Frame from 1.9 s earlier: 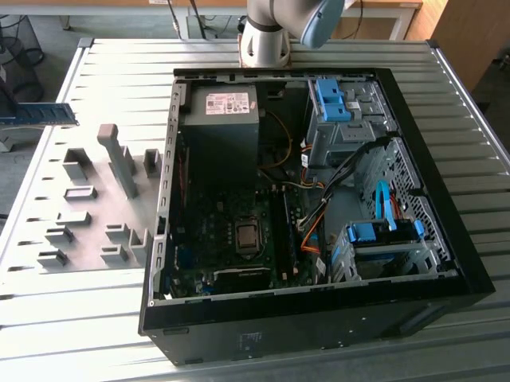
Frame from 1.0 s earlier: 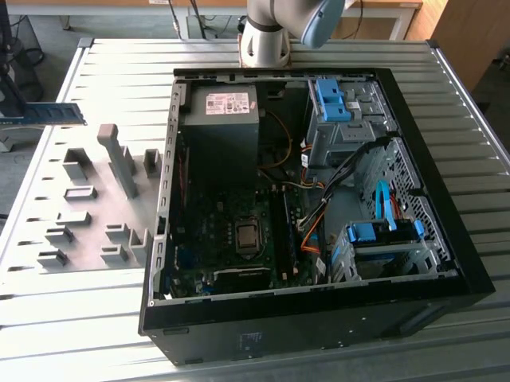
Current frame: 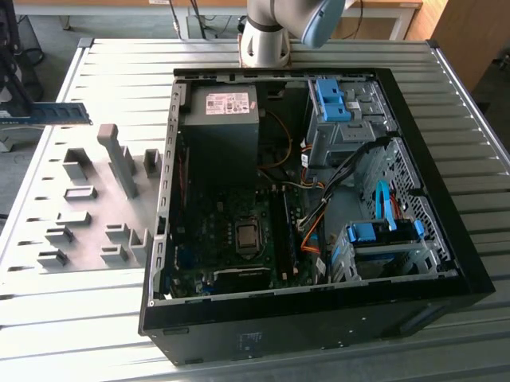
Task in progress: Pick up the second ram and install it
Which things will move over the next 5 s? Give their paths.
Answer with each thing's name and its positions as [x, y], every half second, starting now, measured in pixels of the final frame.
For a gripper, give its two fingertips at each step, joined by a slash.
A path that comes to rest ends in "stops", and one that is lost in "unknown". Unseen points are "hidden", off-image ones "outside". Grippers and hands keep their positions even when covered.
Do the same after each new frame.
blue RAM stick: [32, 114] [34, 114] [37, 114] [39, 114] [42, 114] [44, 114] [47, 114] [50, 114] [54, 113] [57, 113] [61, 113]
black robot gripper: [19, 115]/[21, 112] [22, 115]/[24, 112] [25, 115]/[26, 112] [27, 115]/[29, 112] [30, 115]/[31, 112] [33, 115]/[34, 112] [35, 115]/[37, 112] [39, 115]/[40, 112] [42, 115]/[44, 112] [46, 115]/[48, 111] [51, 115]/[53, 111]

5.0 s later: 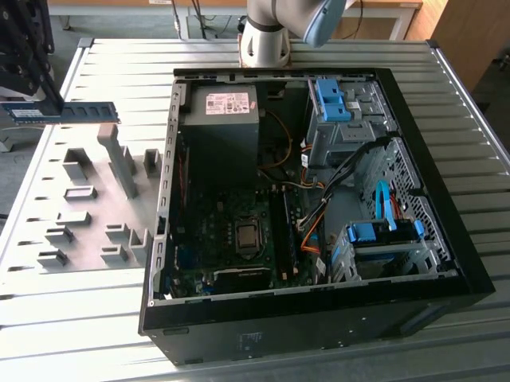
blue RAM stick: [61, 113] [65, 113] [69, 112] [73, 112] [77, 112] [81, 112] [85, 112] [89, 112] [93, 111] [96, 111] [99, 111]
black robot gripper: [51, 115]/[53, 111] [55, 115]/[57, 111] [59, 114]/[61, 111] [63, 114]/[65, 111] [67, 114]/[69, 111] [71, 114]/[73, 111] [75, 114]/[76, 111] [79, 114]/[80, 111] [82, 114]/[84, 110] [86, 113]/[87, 110] [89, 113]/[91, 110]

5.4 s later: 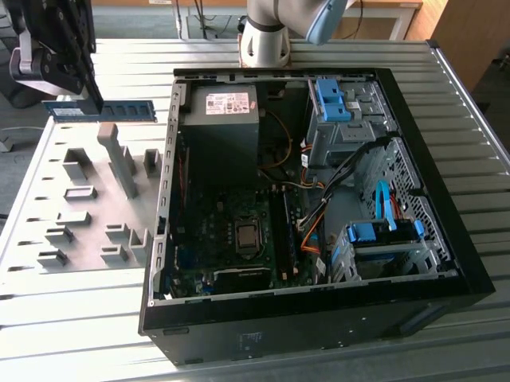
blue RAM stick: [102, 111] [105, 111] [109, 111] [112, 111] [116, 111] [119, 111] [122, 110] [124, 110] [127, 110] [130, 110] [132, 110]
black robot gripper: [92, 113]/[93, 110] [95, 113]/[97, 110] [98, 113]/[100, 110] [102, 113]/[103, 110] [105, 113]/[107, 110] [109, 112]/[110, 109] [112, 112]/[113, 109] [115, 112]/[116, 109] [117, 112]/[119, 109] [120, 112]/[121, 109] [123, 112]/[124, 109]

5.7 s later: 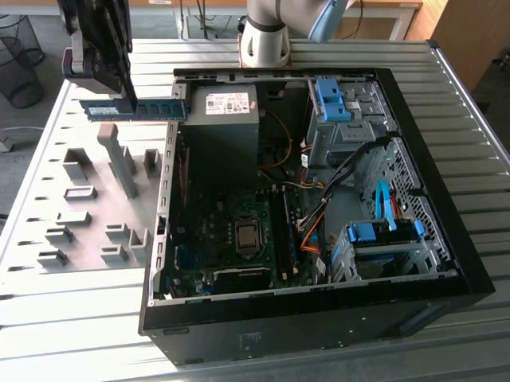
blue RAM stick: [136, 110] [140, 110] [144, 110] [147, 110] [152, 110] [156, 109] [160, 109] [164, 109] [169, 109] [174, 109] [177, 109]
black robot gripper: [127, 112]/[127, 109] [131, 112]/[131, 109] [135, 112]/[135, 108] [139, 111]/[140, 108] [143, 111]/[144, 108] [147, 111]/[148, 108] [151, 111]/[152, 108] [156, 111]/[156, 108] [160, 111]/[161, 108] [165, 111]/[166, 107] [169, 111]/[170, 107]

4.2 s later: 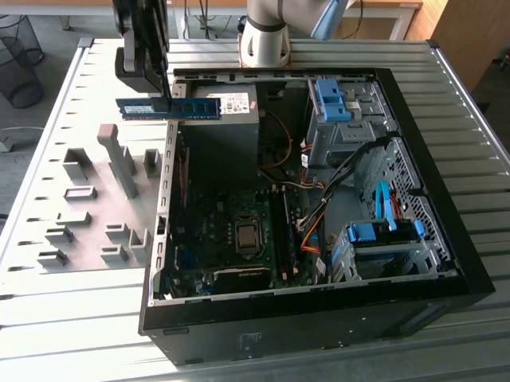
blue RAM stick: [171, 109] [175, 109] [179, 109] [183, 109] [187, 108] [191, 108] [195, 108] [199, 108] [204, 108] [208, 107] [212, 107]
black robot gripper: [162, 111]/[163, 107] [167, 111]/[167, 107] [171, 111]/[171, 107] [175, 111]/[176, 107] [179, 111]/[180, 107] [183, 110]/[184, 107] [187, 110]/[188, 107] [192, 110]/[192, 107] [197, 110]/[197, 107] [201, 110]/[201, 107] [205, 110]/[205, 106]

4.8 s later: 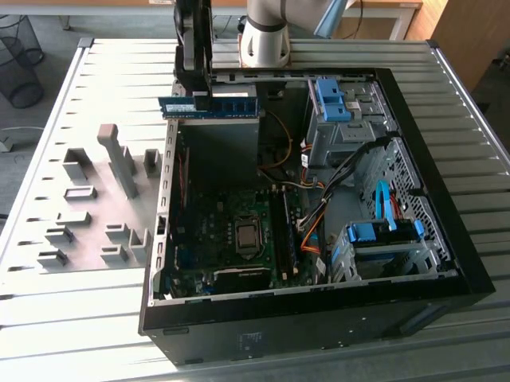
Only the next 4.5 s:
blue RAM stick: [210, 107] [215, 107] [220, 107] [225, 107] [230, 107] [237, 107] [245, 107] [252, 107] [260, 107] [266, 107]
black robot gripper: [203, 110]/[203, 107] [208, 109]/[208, 106] [213, 109]/[213, 106] [219, 109]/[219, 106] [225, 109]/[225, 106] [232, 109]/[232, 106] [240, 109]/[240, 105] [248, 108]/[248, 105] [256, 108]/[256, 105] [263, 108]/[263, 105]

